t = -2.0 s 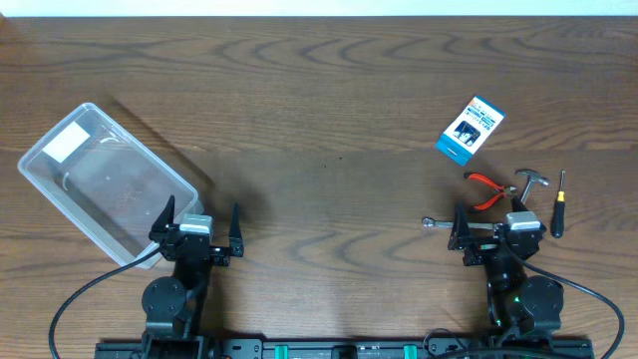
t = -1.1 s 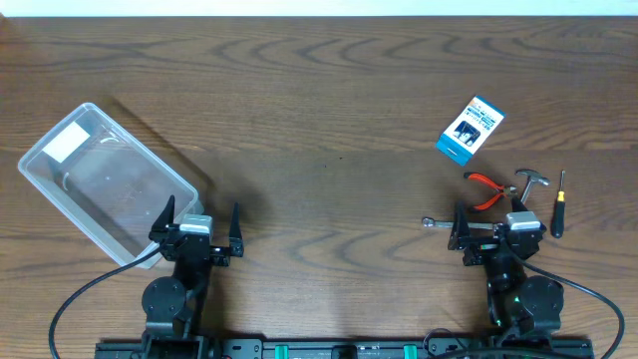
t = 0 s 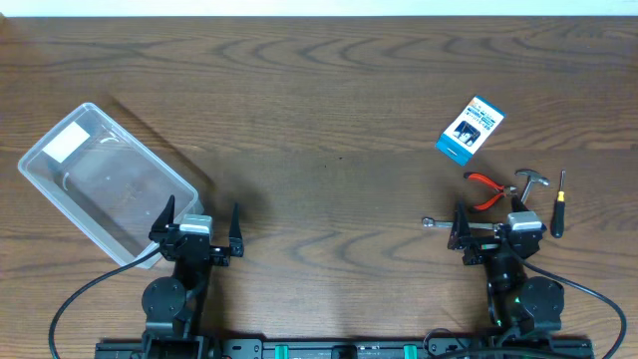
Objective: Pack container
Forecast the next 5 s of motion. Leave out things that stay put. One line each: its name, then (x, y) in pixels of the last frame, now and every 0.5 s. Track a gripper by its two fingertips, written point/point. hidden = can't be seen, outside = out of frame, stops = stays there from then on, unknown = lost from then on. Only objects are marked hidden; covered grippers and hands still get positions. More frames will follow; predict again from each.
clear plastic container: (110, 184) (110, 184) (110, 184) (110, 184) (119, 180) (169, 159) (220, 152) (220, 152) (220, 152) (220, 152) (273, 154)
robot's left gripper: (179, 199)/(233, 205) (152, 172)/(210, 167) (136, 154)/(196, 142) (134, 151)/(149, 147) (167, 174)/(171, 172) (263, 148)/(267, 147) (293, 132)/(298, 131) (124, 97)/(132, 94) (78, 143)/(80, 142) (121, 150)/(123, 149) (189, 162)/(191, 162)
robot's right gripper: (457, 202)/(511, 198) (462, 175)/(516, 171) (427, 134)/(473, 135) (434, 141)/(443, 141) (437, 145)/(447, 145) (437, 143)/(448, 143) (436, 144)/(448, 144) (439, 146)/(451, 147) stops

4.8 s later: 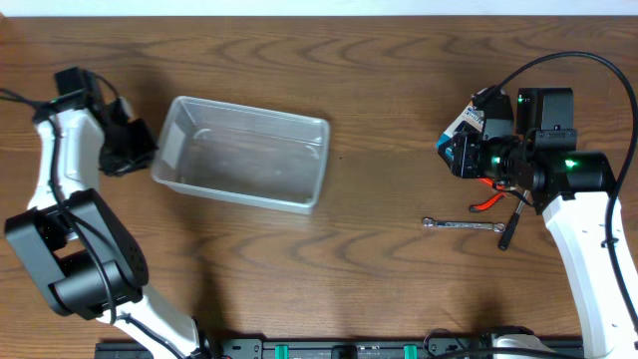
clear plastic container: (242, 154) (318, 155) (326, 155) (326, 155) (327, 151) stops
robot's left gripper: (157, 161)/(158, 160) (231, 162)/(233, 161) (237, 173)/(239, 173) (236, 181)/(238, 180) (236, 179)/(238, 179) (225, 176)/(229, 176) (132, 120)/(188, 110) (130, 134)/(187, 122) stops
robot's right gripper: (439, 149)/(451, 149) (439, 158)/(451, 158) (436, 188)/(436, 188) (400, 205)/(400, 205) (387, 205)/(387, 205) (379, 209)/(382, 208) (432, 99)/(478, 101) (502, 67)/(542, 102) (481, 68)/(516, 102) (460, 114)/(494, 140) (458, 120)/(493, 145)

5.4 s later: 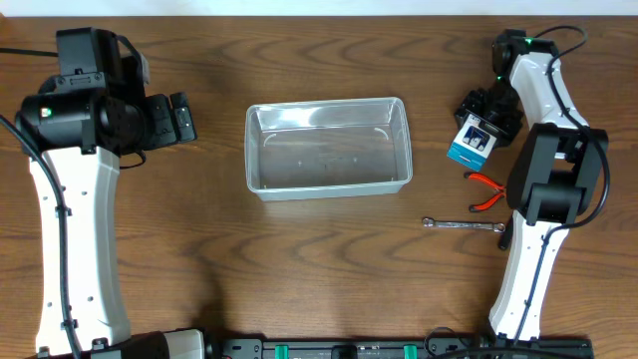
blue and white box: (477, 136) (475, 133) (475, 129) (420, 141) (365, 154) (333, 163) stops
robot's right gripper: (463, 128)/(493, 147) (463, 129)/(492, 145) (459, 120)/(491, 131) (372, 106)/(397, 77) (327, 159)/(335, 128) (329, 179)/(338, 145) (351, 119)/(388, 85) (511, 104)/(575, 114) (502, 142)/(554, 160) (502, 162)/(548, 182) (534, 194)/(587, 223)

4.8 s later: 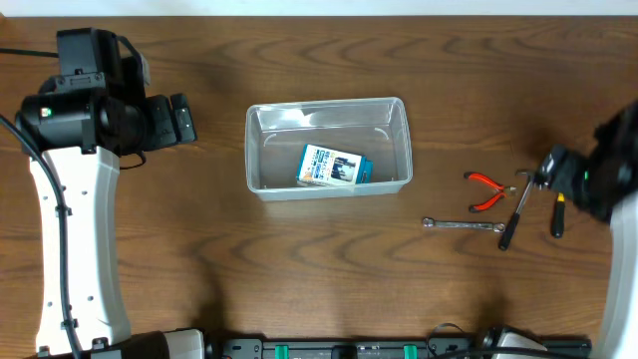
black and yellow screwdriver: (559, 206) (559, 206) (559, 206) (559, 206) (559, 206) (560, 206) (561, 206) (555, 192) (492, 118) (331, 104) (318, 157)
robot's right gripper: (539, 173)/(591, 201) (565, 212)/(610, 251) (559, 202)/(602, 231) (559, 212)/(601, 238) (546, 199)/(589, 221) (546, 202)/(579, 219) (557, 207)/(568, 213) (548, 211)/(554, 215) (478, 78)/(485, 76) (322, 122)/(325, 116) (319, 167)/(328, 143)

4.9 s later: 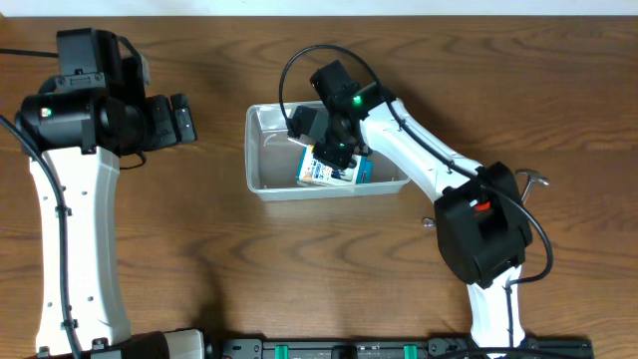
black and yellow screwdriver: (319, 153) (314, 174) (312, 185) stops
small claw hammer: (521, 207) (521, 207) (521, 207) (521, 207) (521, 207) (521, 207) (521, 207) (524, 207) (522, 200) (507, 191) (447, 182)
robot's right gripper: (320, 162)/(326, 147) (361, 89)/(402, 62) (515, 133)/(564, 160) (514, 172)/(555, 200) (509, 176)/(546, 201) (518, 173)/(552, 198) (520, 178)/(554, 200) (531, 184)/(543, 192) (534, 187)/(537, 189) (519, 112)/(522, 112) (350, 103)/(351, 101)

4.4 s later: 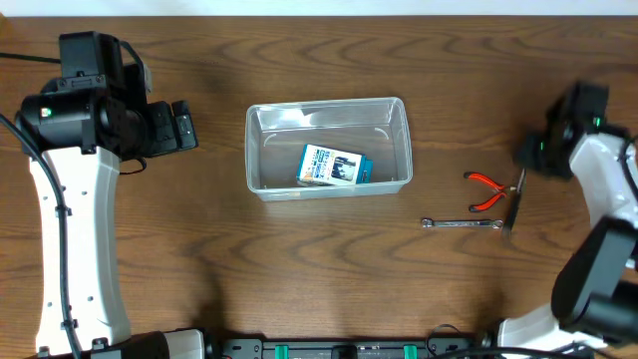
small claw hammer: (519, 192) (459, 184) (398, 176) (346, 169) stops
robot's right gripper: (526, 150)/(529, 151) (375, 89)/(376, 87) (322, 150)/(322, 148) (324, 151)/(340, 117) (495, 82)/(547, 111) (478, 139)/(508, 176) (460, 155)/(487, 190) (462, 161)/(480, 191) (472, 164)/(485, 194) (480, 178)/(482, 187) (481, 180)/(482, 183)

